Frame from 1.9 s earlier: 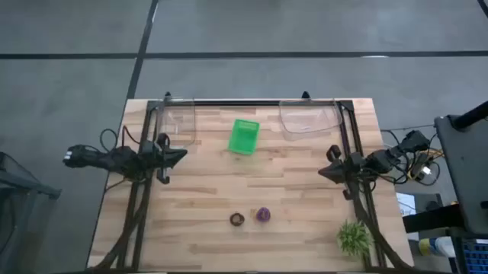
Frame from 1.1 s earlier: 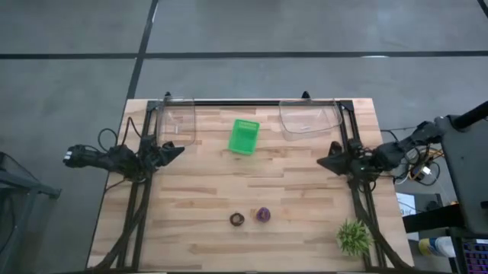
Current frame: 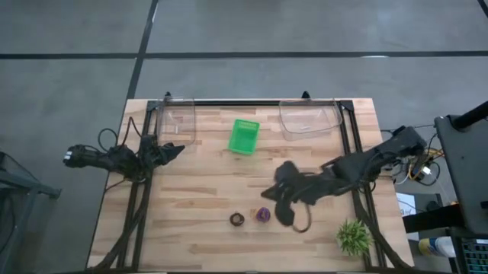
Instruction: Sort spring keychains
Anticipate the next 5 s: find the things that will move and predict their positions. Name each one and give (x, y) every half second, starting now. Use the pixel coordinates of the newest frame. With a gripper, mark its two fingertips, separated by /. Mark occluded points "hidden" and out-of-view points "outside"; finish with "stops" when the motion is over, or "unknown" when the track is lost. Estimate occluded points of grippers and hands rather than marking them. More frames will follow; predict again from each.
robot's right gripper: (260, 197)/(260, 197) (265, 214)/(265, 214) (262, 226)/(259, 217) (264, 227)/(261, 219) (265, 228)/(262, 220) (265, 226)/(262, 219) (264, 224)/(262, 218) (265, 223)/(263, 218) (264, 221)/(264, 221) (263, 220)/(262, 219) (261, 215)/(261, 215)

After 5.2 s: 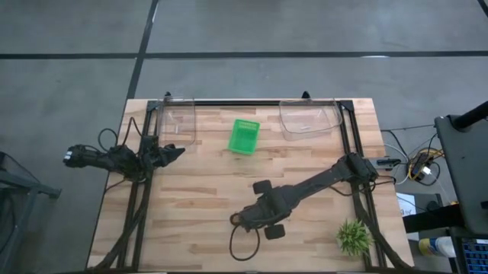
robot's right gripper: (264, 210)/(264, 210) (266, 186)/(266, 185) (278, 152)/(278, 152) (296, 125)/(296, 125) (301, 111)/(301, 111) (302, 114)/(303, 114) (302, 118)/(303, 117) (300, 124)/(305, 120) (292, 134)/(295, 130) (279, 160)/(281, 155) (261, 182)/(261, 177)

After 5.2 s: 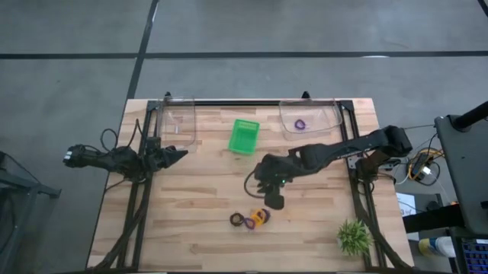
robot's right gripper: (257, 193)/(257, 189) (249, 212)/(249, 205) (250, 223)/(249, 213) (250, 226)/(250, 217) (250, 223)/(250, 214) (250, 224)/(250, 217) (256, 219)/(256, 217) (255, 215)/(255, 215) (258, 203)/(258, 202) (264, 175)/(264, 175) (277, 148)/(277, 148)

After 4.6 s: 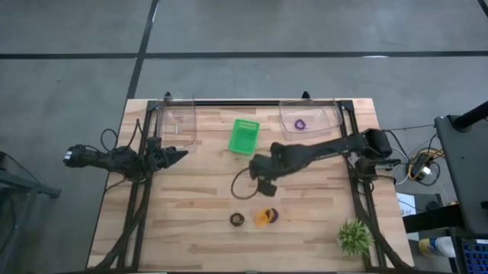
robot's left gripper: (188, 154)/(188, 154) (187, 154)/(187, 154) (187, 154)/(187, 154) (187, 154)/(187, 154) (186, 152)/(186, 152) (187, 148)/(185, 148) (206, 164)/(206, 168) (223, 189)/(223, 197) (229, 206)/(226, 216) (237, 217)/(233, 227) (235, 223)/(231, 232)
robot's right gripper: (265, 170)/(265, 169) (280, 143)/(280, 142) (299, 118)/(299, 118) (308, 114)/(308, 114) (307, 120)/(310, 119) (296, 118)/(304, 115) (284, 127)/(291, 122) (273, 143)/(278, 137) (272, 160)/(275, 153) stops

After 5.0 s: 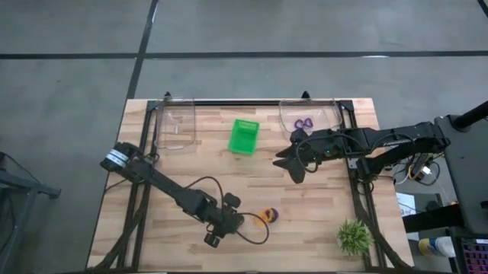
robot's left gripper: (235, 223)/(231, 232) (235, 221)/(230, 230) (235, 220)/(231, 229) (235, 224)/(233, 228) (235, 224)/(233, 227) (235, 225)/(235, 226) (236, 223)/(236, 223) (241, 207)/(241, 207) (241, 169)/(241, 169) (237, 137)/(237, 137) (239, 136)/(239, 136)

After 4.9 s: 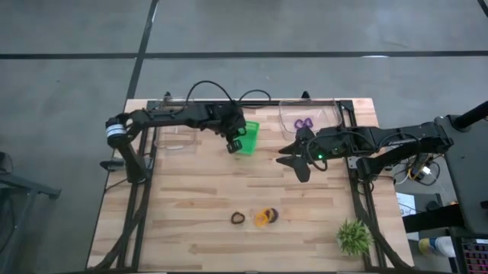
black spring keychain: (241, 131) (242, 138) hidden (238, 145) stops
robot's left gripper: (239, 134)/(239, 134) (240, 140)/(240, 140) (238, 140)/(240, 145) (243, 167)/(243, 173) (240, 199)/(239, 206) (238, 205)/(238, 212) (234, 208)/(235, 215) stops

